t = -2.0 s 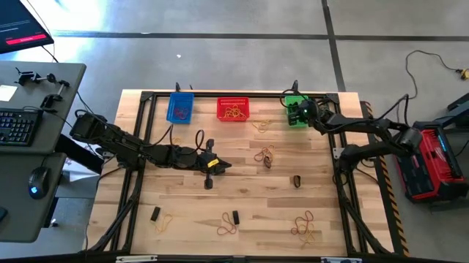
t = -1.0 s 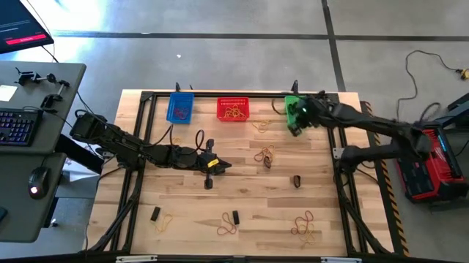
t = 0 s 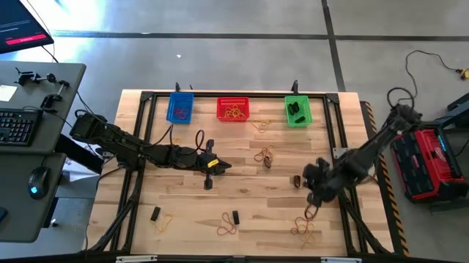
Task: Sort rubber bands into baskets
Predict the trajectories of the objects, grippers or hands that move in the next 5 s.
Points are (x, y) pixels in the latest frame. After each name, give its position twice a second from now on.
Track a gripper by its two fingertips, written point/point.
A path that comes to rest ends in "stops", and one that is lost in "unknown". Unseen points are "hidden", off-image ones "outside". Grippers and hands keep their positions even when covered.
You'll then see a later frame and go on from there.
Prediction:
red rubber band: (302, 223) (302, 223) (301, 223) (300, 223) (296, 221) (276, 198) (267, 192) (266, 192) (263, 191) stops
robot's left gripper: (231, 166)/(231, 166) (231, 166)/(231, 166) (231, 166)/(231, 166) (232, 167)/(232, 167) (233, 168)/(233, 168) (235, 172)/(235, 174) (254, 176)/(253, 182) (262, 179)/(262, 186) (262, 184)/(261, 191) (263, 182)/(262, 188) (263, 183)/(263, 184)
robot's right gripper: (303, 186)/(304, 185) (311, 212)/(313, 205) (310, 214)/(311, 207) (310, 212)/(310, 211) (294, 200)/(294, 200) (274, 186)/(274, 186) (266, 182)/(266, 182) stops

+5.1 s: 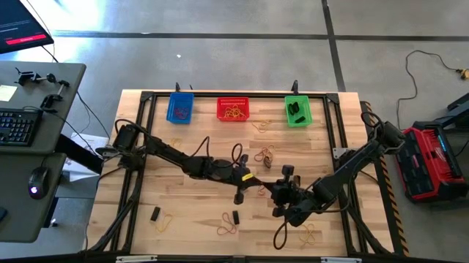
red rubber band: (262, 189) (256, 181) (244, 169) hidden hidden hidden hidden (182, 112) stops
robot's left gripper: (263, 183)/(263, 183) (258, 176)/(258, 176) (245, 162)/(245, 162) (228, 143)/(228, 143) (207, 117)/(207, 117) (181, 96)/(181, 96) (175, 92)/(175, 92) (176, 93)/(176, 93) (179, 101)/(179, 101) (180, 103)/(180, 103) (181, 109)/(181, 109)
robot's right gripper: (264, 183)/(264, 183) (263, 178)/(263, 178) (262, 177)/(262, 177) (260, 178)/(260, 178) (260, 176)/(260, 176) stops

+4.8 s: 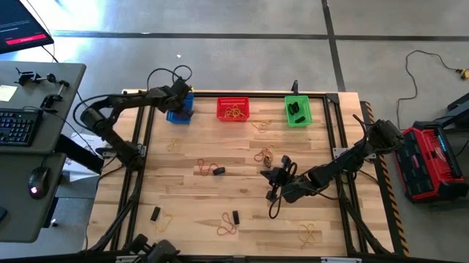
robot's left gripper: (179, 107)/(179, 107) (181, 110)/(182, 110) (179, 106)/(181, 108) (177, 103)/(180, 105) (177, 100)/(179, 102) (183, 109)/(184, 111) (184, 141)/(184, 142) (194, 170)/(194, 170) (211, 172)/(211, 173) (217, 170)/(219, 175) (218, 171)/(219, 173)

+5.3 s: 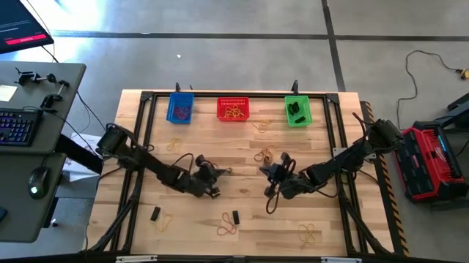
wide black rubber band: (226, 170) (243, 177) (250, 181) (249, 182) (250, 180) (252, 173) (268, 148) (289, 117) hidden hidden hidden
robot's left gripper: (224, 171)/(224, 171) (240, 176)/(240, 176) (247, 181)/(247, 181) (247, 181)/(247, 181) (246, 181)/(246, 181) (243, 178)/(244, 181) (240, 181)/(241, 182) stops
robot's right gripper: (259, 169)/(259, 169) (255, 180)/(255, 176) (254, 183)/(255, 175) (252, 184)/(253, 177) (253, 179)/(253, 179) (254, 173)/(254, 173) (269, 140)/(269, 140) (296, 114)/(296, 114) (300, 112)/(300, 112) stops

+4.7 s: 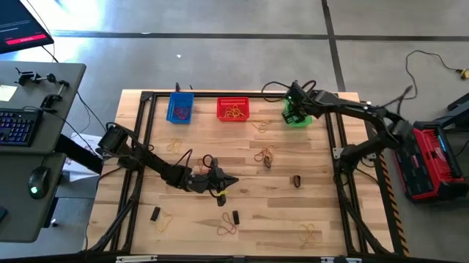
robot's right gripper: (299, 109)/(299, 109) (297, 116)/(297, 116) (296, 117)/(296, 117) (299, 113)/(299, 113) (294, 106)/(294, 106) (300, 113)/(300, 113) (300, 113)/(305, 109) (290, 104)/(290, 104) (273, 111)/(273, 111) (262, 126)/(262, 126) (262, 144)/(262, 144)

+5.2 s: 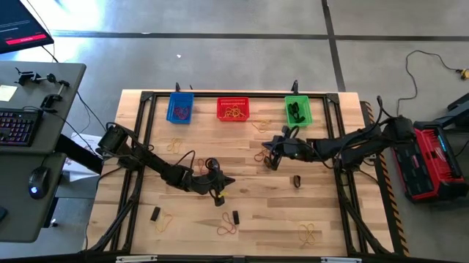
robot's right gripper: (262, 144)/(262, 144) (261, 143)/(261, 143) (260, 155)/(260, 155) (260, 163)/(260, 163) (260, 169)/(260, 168) (264, 171)/(265, 165) (265, 153)/(267, 148) (273, 143)/(275, 139) (272, 147)/(274, 143) (272, 144)/(273, 144) (267, 140)/(267, 140)

